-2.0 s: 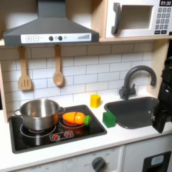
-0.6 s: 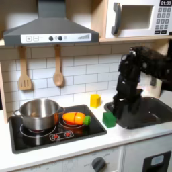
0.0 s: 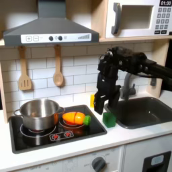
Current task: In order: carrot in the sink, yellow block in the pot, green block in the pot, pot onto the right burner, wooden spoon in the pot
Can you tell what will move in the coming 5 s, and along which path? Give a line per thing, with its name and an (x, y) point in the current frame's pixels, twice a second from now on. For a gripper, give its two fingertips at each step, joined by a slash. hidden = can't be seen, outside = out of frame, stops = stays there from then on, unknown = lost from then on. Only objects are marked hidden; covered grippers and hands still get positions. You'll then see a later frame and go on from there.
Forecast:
orange toy carrot: (77, 119) (77, 119) (77, 119) (76, 118) (75, 118) (78, 115) (98, 95) (121, 82) (133, 82) (139, 89) (142, 96)
gripper: (99, 112)/(110, 106) (87, 112)/(96, 106) (74, 116)/(83, 109) (71, 120)/(79, 113) (73, 124)/(81, 117) (79, 124)/(84, 119) (99, 102)/(105, 99) (119, 88)/(127, 87) (129, 90)/(138, 90) (136, 96)/(146, 96) (137, 104)/(146, 103)

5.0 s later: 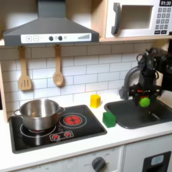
orange toy carrot: (142, 96) (136, 104) (133, 109) (131, 113) (130, 120) stops
gripper: (137, 104)/(146, 103) (132, 113)/(141, 112) (130, 117)/(139, 115) (129, 120)/(138, 117) (127, 121)/(140, 117) (120, 115)/(133, 112) (112, 106)/(126, 103) (113, 107)/(127, 104) (107, 103)/(120, 101) (99, 103)/(112, 102) (91, 102)/(103, 101)

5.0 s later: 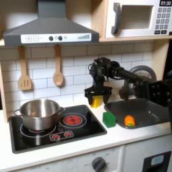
yellow block: (95, 101) (96, 100) (95, 98) (90, 93) (78, 93) (66, 96) (55, 101) (45, 106) (39, 113) (36, 115) (36, 115)
gripper: (91, 102)/(103, 101) (90, 102)/(102, 100) (90, 100)/(99, 99) (83, 92)/(92, 91) (71, 94)/(81, 91) (56, 94)/(66, 90) (44, 100)/(53, 95) (38, 107)/(48, 102) (45, 104)/(58, 99) (68, 92)/(80, 89) (84, 95)/(97, 92)

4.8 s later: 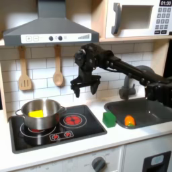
green block: (109, 120) (109, 120) (109, 120) (110, 120) (110, 120) (105, 114) (89, 102) (75, 97) (63, 97) (53, 100) (45, 104)
gripper: (78, 94)/(90, 91) (92, 97)/(105, 94) (98, 110)/(112, 107) (103, 118)/(116, 114) (103, 123)/(115, 120) (99, 113)/(106, 112) (82, 99)/(88, 97) (66, 97)/(73, 95) (56, 98)/(62, 95) (43, 105)/(49, 102) (36, 104)/(43, 101)

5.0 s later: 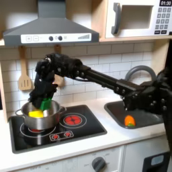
yellow block: (36, 115) (35, 114) (35, 114) (35, 114) (35, 114) (39, 112) (49, 110) (58, 110) (64, 111) stops
green block: (45, 104) (45, 112) (46, 117) (46, 117) (45, 117) (46, 116) (54, 114) (63, 114) (69, 115) stops
steel pot: (41, 114) (41, 114) (41, 114) (41, 114) (41, 114) (43, 114) (53, 111) (63, 112) (69, 113) stops
gripper: (36, 104)/(43, 101) (35, 103)/(47, 99) (44, 101)/(57, 97) (48, 108)/(60, 104) (51, 110)/(60, 107) (61, 110)/(62, 110) (70, 109)/(71, 108) (81, 111)/(82, 111) (84, 113)/(86, 112) (78, 104)/(89, 102) (68, 92)/(82, 91)

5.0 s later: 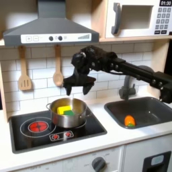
gripper: (68, 92)/(82, 91) (58, 83)/(72, 82) (55, 75)/(68, 76) (54, 64)/(68, 65) (50, 63)/(63, 63) (47, 66)/(59, 66) (49, 67)/(58, 67) (54, 67)/(57, 67) (56, 69)/(59, 69) (57, 70)/(60, 70) (55, 67)/(59, 67)

